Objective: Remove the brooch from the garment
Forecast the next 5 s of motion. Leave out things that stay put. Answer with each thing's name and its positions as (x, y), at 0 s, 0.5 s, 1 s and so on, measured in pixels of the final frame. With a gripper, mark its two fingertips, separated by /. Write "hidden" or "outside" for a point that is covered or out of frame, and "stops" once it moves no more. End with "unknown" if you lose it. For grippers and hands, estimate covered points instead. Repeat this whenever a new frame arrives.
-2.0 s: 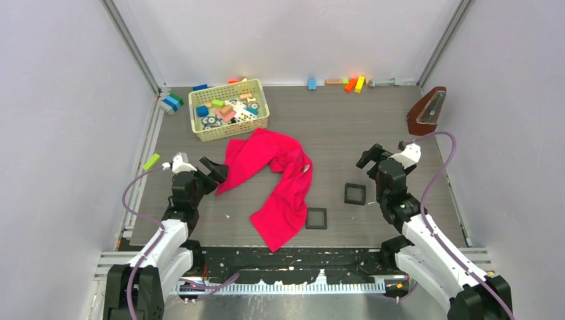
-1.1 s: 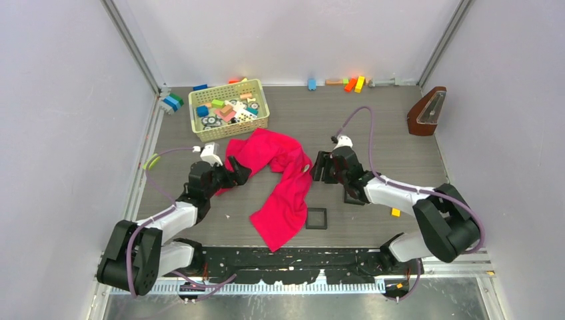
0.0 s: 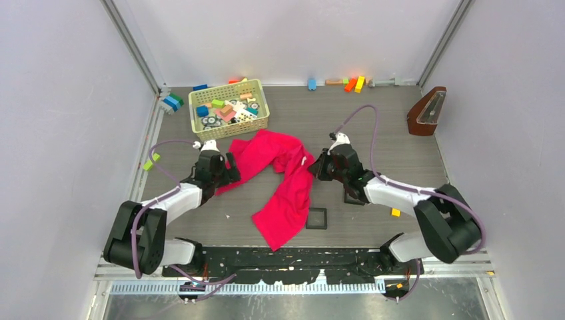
red garment: (275, 180) (283, 179) (287, 180) (288, 179) (293, 168) (287, 124) (270, 161) (246, 181) stops
small round brooch: (304, 160) (315, 158) (321, 158) (320, 157) (315, 136) (323, 103) (307, 154) (252, 171) (247, 172) stops
robot's left gripper: (219, 178)/(238, 172) (229, 177)/(230, 177) (226, 179)/(240, 176) (246, 180)/(248, 180) (237, 164)/(238, 164) (181, 114)/(182, 114) (169, 122)/(169, 122) (180, 136)/(180, 136) (179, 139)/(180, 138) (180, 141)/(180, 141) (180, 143)/(181, 143)
robot's right gripper: (311, 168)/(311, 168) (323, 165)/(323, 165) (328, 165)/(328, 165) (327, 167)/(327, 167) (325, 143)/(326, 143) (333, 101)/(333, 101) (333, 137)/(338, 138) (308, 187)/(325, 185) (308, 184)/(323, 181) (286, 167)/(299, 163) (288, 159)/(288, 159)

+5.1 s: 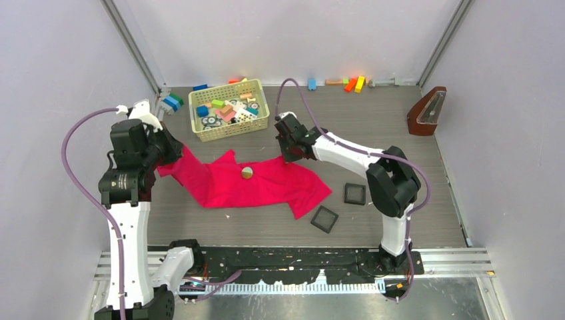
red garment: (246, 183) (260, 162) (267, 174) (267, 175) (269, 175) (269, 176) (270, 176) (270, 176) (271, 176) (269, 177) (264, 180)
small round brooch: (247, 172) (276, 143) (289, 154) (287, 161) (290, 160) (290, 161) (290, 161) (288, 161) (282, 157) (265, 145) (259, 166)
robot's left gripper: (181, 143)/(181, 143) (197, 177)/(204, 174) (229, 191)/(245, 186) (275, 182)/(283, 177) (286, 165)/(290, 163) (287, 159)/(289, 157) (288, 157)/(289, 156) (290, 157)/(292, 155) (282, 153)/(283, 152) (262, 140)/(263, 140) (260, 162)/(261, 163)
robot's right gripper: (288, 157)/(288, 157) (305, 113)/(305, 113) (298, 139)/(298, 139) (299, 157)/(299, 157) (308, 161)/(308, 161) (309, 164)/(309, 164) (311, 164)/(311, 164) (313, 164)/(313, 164) (322, 170)/(322, 170) (321, 187)/(321, 187) (298, 173)/(315, 173)

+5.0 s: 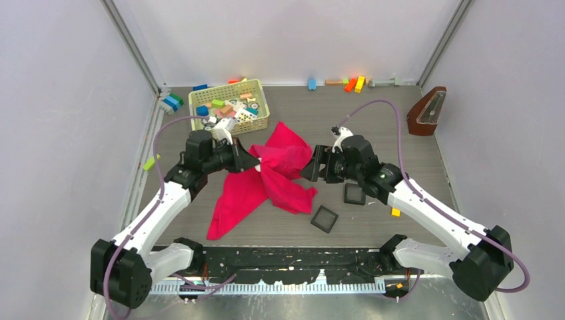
red garment: (264, 179) (263, 180) (263, 180) (263, 180) (262, 181) (258, 184) (257, 185) stops
small round brooch: (259, 165) (260, 175) (257, 173) (255, 173) (258, 169) (262, 166) (264, 162) (263, 161) (264, 164) (259, 164) (250, 180)
robot's left gripper: (259, 161)/(259, 161) (261, 170)/(261, 170) (255, 167)/(255, 168) (254, 171)/(254, 171) (256, 166)/(257, 166) (261, 161)/(261, 161) (263, 158)/(263, 157) (263, 157)/(263, 157) (264, 160)/(265, 160) (259, 160)/(259, 160) (250, 174)/(250, 174)
robot's right gripper: (300, 174)/(317, 174) (279, 169)/(293, 171) (278, 168)/(278, 168) (280, 174)/(290, 176) (272, 164)/(282, 168) (270, 160)/(277, 166) (269, 160)/(271, 164) (268, 162)/(270, 164) (267, 168)/(272, 171) (271, 177)/(272, 177) (273, 173)/(274, 173)

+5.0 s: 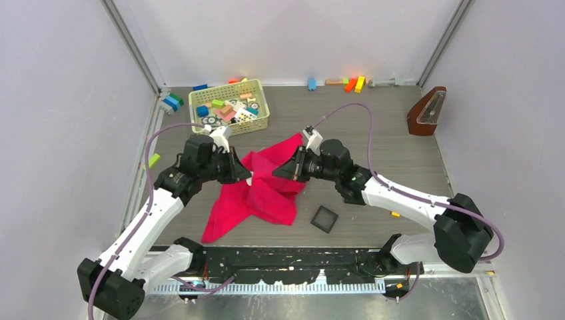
small round brooch: (250, 179) (241, 188) (243, 188) (244, 189) (245, 189) (251, 191) (266, 192) (276, 181) stops
robot's left gripper: (250, 174)/(250, 174) (243, 182)/(243, 182) (245, 182)/(246, 182) (246, 182)/(246, 182) (247, 183)/(247, 183) (251, 187)/(252, 187) (265, 187)/(265, 187) (274, 176)/(274, 176) stops
robot's right gripper: (273, 173)/(273, 173) (269, 179)/(282, 176) (259, 199)/(262, 197) (260, 193)/(269, 186) (262, 189)/(262, 189) (287, 141)/(293, 141) (287, 168)/(297, 167) (285, 178)/(287, 176) (282, 180)/(283, 180) (279, 181)/(281, 180) (277, 180)/(278, 179)

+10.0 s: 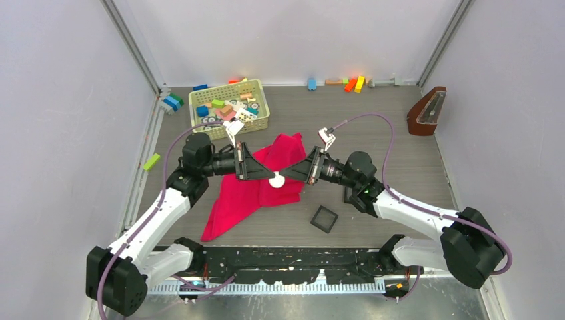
small round brooch: (277, 180) (279, 178) (293, 177) (318, 172) (319, 177) (318, 185) (309, 182) (294, 179) (288, 181) (281, 184) (280, 185)
robot's left gripper: (275, 174)/(275, 174) (276, 172)/(276, 172) (270, 171)/(276, 167) (261, 173)/(266, 169) (256, 172)/(264, 169) (253, 180)/(267, 176) (262, 175)/(275, 186) (273, 175)/(280, 198) (281, 182)/(283, 196) (281, 180)/(283, 190) (282, 183)/(283, 190)
robot's right gripper: (280, 172)/(280, 172) (281, 174)/(281, 174) (295, 173)/(295, 173) (321, 171)/(322, 171) (324, 176)/(324, 176) (321, 183)/(322, 183) (312, 181)/(312, 181) (297, 179)/(297, 179) (291, 180)/(291, 181) (285, 184)/(285, 184) (284, 184)/(284, 185)

